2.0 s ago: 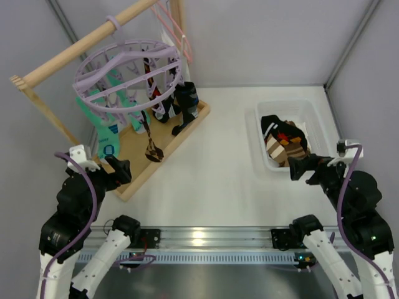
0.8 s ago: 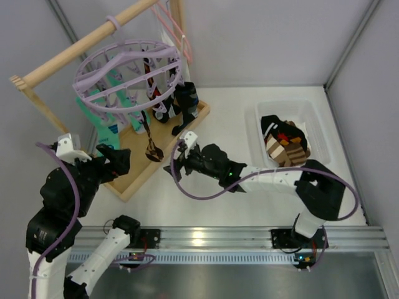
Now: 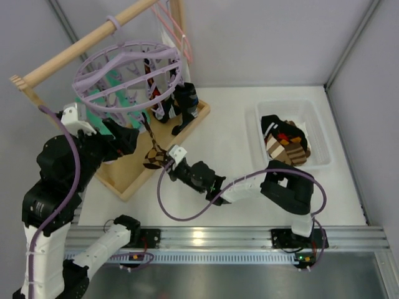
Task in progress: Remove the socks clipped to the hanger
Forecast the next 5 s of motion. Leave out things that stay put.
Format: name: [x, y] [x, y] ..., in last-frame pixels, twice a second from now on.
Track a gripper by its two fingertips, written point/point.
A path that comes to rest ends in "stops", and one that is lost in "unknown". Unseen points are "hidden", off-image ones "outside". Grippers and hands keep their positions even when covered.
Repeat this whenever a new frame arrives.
brown argyle sock: [154, 148] [158, 158] [156, 163] [152, 162] [158, 173] [207, 178] [274, 130] [290, 126] [293, 126] stops
robot's left gripper: [113, 135]/[137, 129] [119, 125]/[143, 119] [130, 127]/[150, 122] [133, 122]/[151, 118] [137, 118]/[142, 117] [130, 127]/[154, 122] [132, 156]/[154, 159] [135, 164]/[155, 168] stops
robot's right gripper: [159, 159]/[159, 159] [163, 173]/[163, 173] [162, 182]/[162, 182] [157, 181]/[158, 181] [158, 183]/[158, 183] [198, 180]/[198, 180] [283, 124]/[283, 124] [272, 117]/[294, 119] [200, 122]/[212, 110] [184, 109]/[191, 94] [182, 129]/[185, 119]

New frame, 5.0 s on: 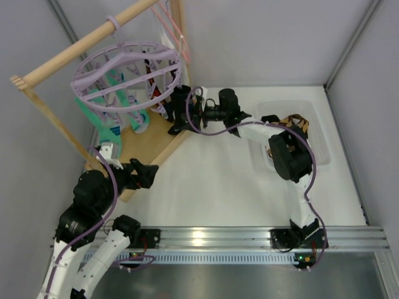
black and blue sock: [180, 110] [177, 114] [174, 129] [171, 146] [160, 163] [156, 167] [170, 173] [187, 181] [243, 152] [293, 121] [288, 128]
black and blue sock: [169, 103] [170, 100] [173, 103] [177, 107] [177, 113] stops
red and orange argyle sock: [155, 88] [156, 87] [164, 94] [172, 103] [178, 105] stops
mint green sock: [130, 104] [130, 105] [133, 101] [136, 97] [151, 89] [150, 88] [150, 89] [150, 89] [150, 91] [148, 93] [147, 93]
mint green sock: [104, 127] [104, 127] [104, 115] [105, 100] [116, 94] [115, 93] [116, 95] [118, 96] [120, 102] [122, 106] [121, 106]
robot's left gripper: [136, 164]/[157, 165] [136, 164]/[157, 165] [140, 136]/[159, 138] [146, 129]/[165, 130] [128, 126]/[152, 122] [134, 119]/[154, 115] [142, 117]/[153, 114] [146, 113]/[151, 111] [124, 137]/[147, 135] [118, 161]/[140, 163] [118, 163]/[140, 164]
robot's right gripper: [182, 127]/[184, 117] [186, 121]/[186, 121] [179, 137]/[180, 137] [175, 161]/[175, 161] [163, 168]/[163, 168] [159, 172]/[159, 172] [156, 175]/[156, 174] [169, 181]/[169, 180] [253, 129]/[253, 128] [295, 105]/[295, 105] [284, 129]/[290, 131]

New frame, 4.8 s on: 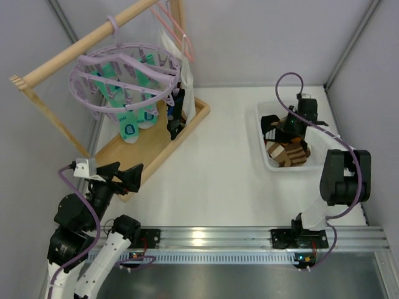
black and blue sock: [175, 114] [175, 114] [175, 114] [175, 114] [174, 116] [171, 132] [156, 144] [139, 148] [129, 152] [126, 154] [126, 155]
red and orange argyle sock: [178, 105] [178, 105] [178, 105] [178, 105] [178, 105] [178, 106] [178, 110] [174, 117] [171, 123] [168, 126] [168, 127]
mint green sock: [147, 93] [147, 93] [147, 93] [147, 93] [146, 93] [148, 92] [155, 92] [168, 93] [176, 95] stops
mint green sock: [121, 106] [121, 106] [121, 106] [121, 106] [120, 105] [122, 107] [125, 104] [137, 100] [147, 99] [149, 96] [150, 95]
purple round clip hanger: [125, 78] [125, 78] [125, 78] [125, 78] [123, 78] [127, 79] [124, 80] [120, 78] [120, 76] stops
robot's left gripper: [119, 162]/[141, 163] [116, 163]/[138, 164] [113, 164]/[135, 164] [116, 163]/[139, 163] [117, 163]/[139, 163] [118, 160]/[140, 160] [124, 131]/[144, 133] [107, 124]/[131, 118] [106, 121]/[133, 116] [100, 124]/[127, 119] [106, 124]/[130, 119]
robot's right gripper: [284, 127]/[284, 127] [290, 107]/[307, 113] [211, 128]/[222, 115] [179, 121]/[184, 107] [167, 124]/[167, 120] [168, 134]/[168, 133] [154, 152]/[154, 152] [138, 159]/[138, 159] [134, 156]/[134, 156] [131, 156]/[131, 155] [131, 154]/[131, 154]

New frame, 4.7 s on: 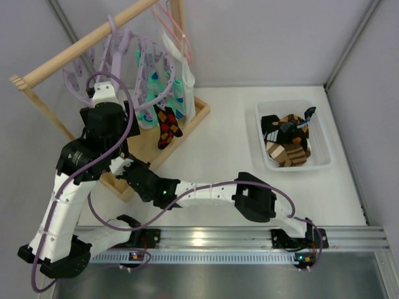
black and blue sock: [291, 127] [291, 127] [291, 127] [291, 127] [291, 127] [291, 127] [289, 129] [286, 133] stops
black and blue sock: [125, 154] [127, 155] [128, 156] [137, 162] [184, 182] [261, 131] [297, 119] [295, 124] [293, 120] stops
robot's left gripper: [104, 125]/[130, 120] [108, 123]/[129, 118] [113, 121]/[127, 118] [116, 120]/[124, 118] [108, 125]/[122, 121] [108, 157]/[133, 152] [124, 164]/[147, 163] [123, 165]/[145, 163] [121, 166]/[144, 163] [116, 167]/[137, 165] [118, 167]/[140, 164]
robot's right gripper: [130, 155]/[130, 155] [130, 155]/[130, 155] [133, 158]/[133, 158] [136, 161]/[136, 161] [185, 164]/[185, 164] [287, 103]/[287, 103] [308, 115]/[308, 115] [293, 128]/[300, 130] [298, 105]/[316, 111] [203, 142]/[215, 128] [172, 130]/[179, 120]

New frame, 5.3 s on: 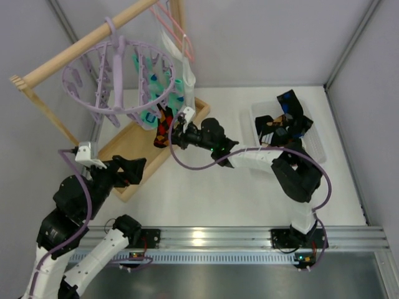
black and blue sock: [293, 120] [293, 120] [293, 120] [293, 120] [293, 120] [293, 120] [293, 120] [293, 120] [292, 126] [296, 127] [301, 128]
red and orange argyle sock: [165, 126] [155, 137] [145, 147] [136, 156] [134, 157] [143, 180] [202, 158] [298, 112] [288, 121] [301, 121] [308, 122]
mint green sock: [176, 98] [175, 103] [174, 108] [173, 113] stops
mint green sock: [150, 97] [153, 99] [156, 102] [159, 105] stops
robot's left gripper: [123, 159]/[145, 158] [119, 115]/[143, 114] [119, 116]/[145, 112] [123, 122]/[147, 118] [126, 122]/[143, 119] [130, 120]/[135, 119] [113, 132]/[139, 126] [116, 162]/[140, 159] [121, 164]/[144, 162] [120, 165]/[143, 162] [118, 166]/[140, 163]
robot's right gripper: [165, 135]/[165, 135] [147, 156]/[147, 156] [142, 162]/[142, 162] [138, 164]/[139, 164] [136, 165]/[137, 164] [138, 173]/[138, 173] [206, 145]/[206, 145] [303, 93]/[303, 93] [287, 127]/[287, 127] [297, 126]/[297, 126] [291, 117]/[302, 125]

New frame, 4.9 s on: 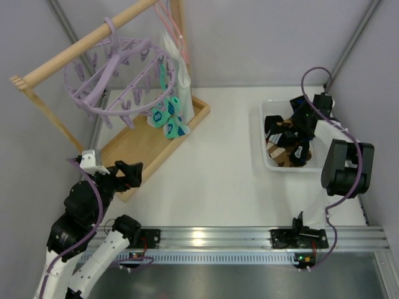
mint green sock: [174, 116] [174, 116] [174, 116] [174, 116] [171, 125] [161, 142] [150, 153] [146, 160] [143, 165] [149, 170] [179, 172]
mint green sock: [160, 103] [160, 103] [160, 103] [160, 103] [161, 104] [165, 106] [174, 104] [179, 101] stops
robot's left gripper: [119, 166]/[141, 163] [114, 167]/[137, 163] [110, 168]/[131, 164] [111, 168]/[132, 163] [118, 155]/[140, 153] [135, 112]/[155, 114] [126, 110]/[152, 105] [128, 125]/[151, 120] [137, 123]/[150, 120] [137, 118]/[144, 116] [131, 122]/[149, 118]
robot's right gripper: [291, 119]/[300, 126] [286, 109]/[303, 116] [202, 135]/[216, 124] [177, 129]/[187, 120] [176, 132]/[176, 132] [157, 163]/[157, 162] [147, 175]/[147, 175] [144, 177]/[144, 177] [142, 182]/[142, 181] [141, 184]/[141, 183] [171, 188]/[171, 188]

